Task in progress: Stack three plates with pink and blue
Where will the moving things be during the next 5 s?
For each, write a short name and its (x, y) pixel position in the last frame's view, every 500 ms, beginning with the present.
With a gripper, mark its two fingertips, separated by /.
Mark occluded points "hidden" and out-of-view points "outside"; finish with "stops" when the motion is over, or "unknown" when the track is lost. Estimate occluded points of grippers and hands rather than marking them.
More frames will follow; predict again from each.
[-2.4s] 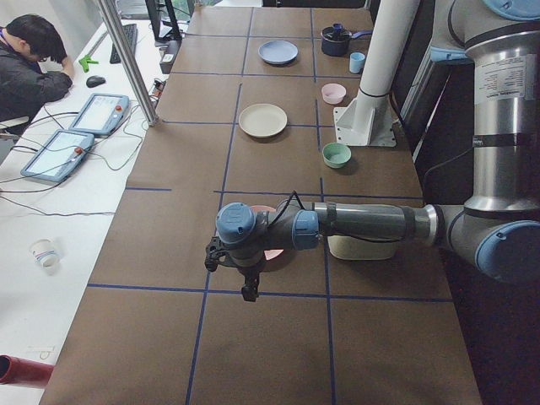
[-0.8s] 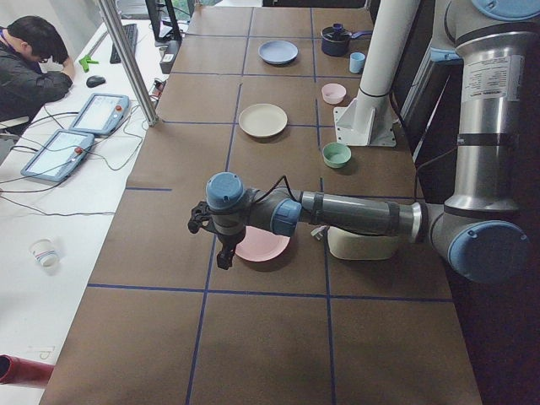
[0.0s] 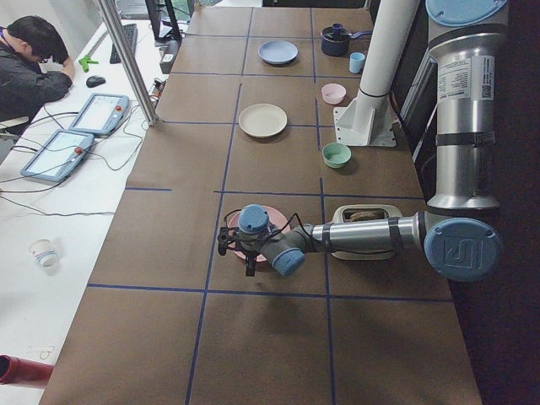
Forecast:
pink plate: (259, 233) (259, 231) (258, 199) (257, 163) (256, 127) (258, 120) (260, 119) stops
left gripper: (250, 276)/(251, 271) (252, 270)/(253, 267) (254, 231)/(254, 228) (255, 187)/(256, 185) (257, 144)/(257, 141) (254, 146)/(254, 143) (249, 160)/(250, 157) (244, 173)/(246, 170) (236, 221)/(239, 218) (227, 280)/(232, 276) (228, 282)/(233, 278)
right gripper: outside outside outside outside outside outside outside outside outside (280, 18)/(280, 17) (281, 35)/(281, 33)

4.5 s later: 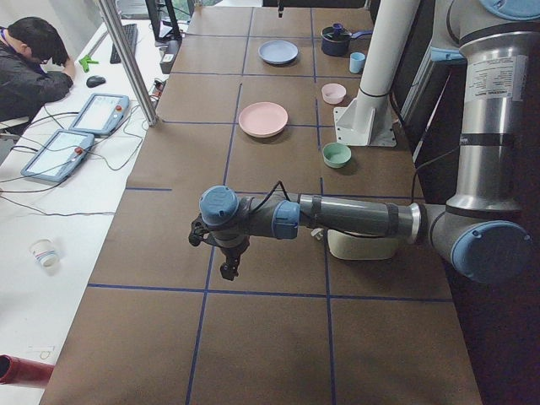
blue plate: (278, 52) (278, 52) (278, 52) (278, 52) (269, 60) (260, 69) (255, 81) (259, 98) (263, 115) stops
left gripper: (227, 280)/(232, 276) (228, 282)/(233, 278) (228, 282)/(233, 278) (227, 282)/(232, 278) (228, 282)/(233, 278) (229, 282)/(233, 278) (229, 283)/(234, 279) (229, 283)/(234, 279) (229, 283)/(234, 279) (231, 292)/(235, 288) (235, 302)/(239, 298)
right gripper: (280, 18)/(280, 16) (281, 35)/(281, 33) (280, 43)/(280, 41) (279, 45)/(279, 43) (272, 52)/(272, 50) (263, 59)/(263, 58) (260, 70)/(260, 68) (263, 85)/(264, 83) (267, 100)/(269, 98) (256, 80)/(257, 77) (247, 50)/(247, 47)

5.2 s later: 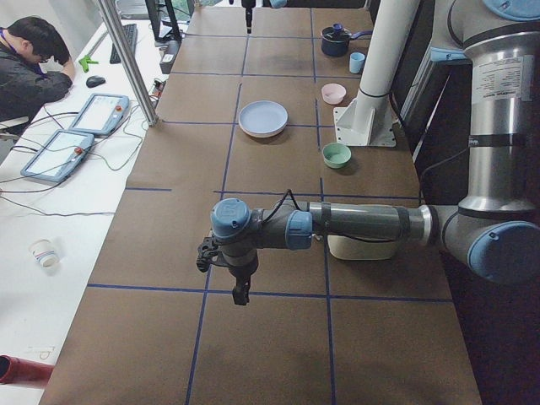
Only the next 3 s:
right gripper: (249, 34)/(249, 31) (261, 24)/(261, 22) (273, 15)/(273, 13) (279, 10)/(279, 9) stops

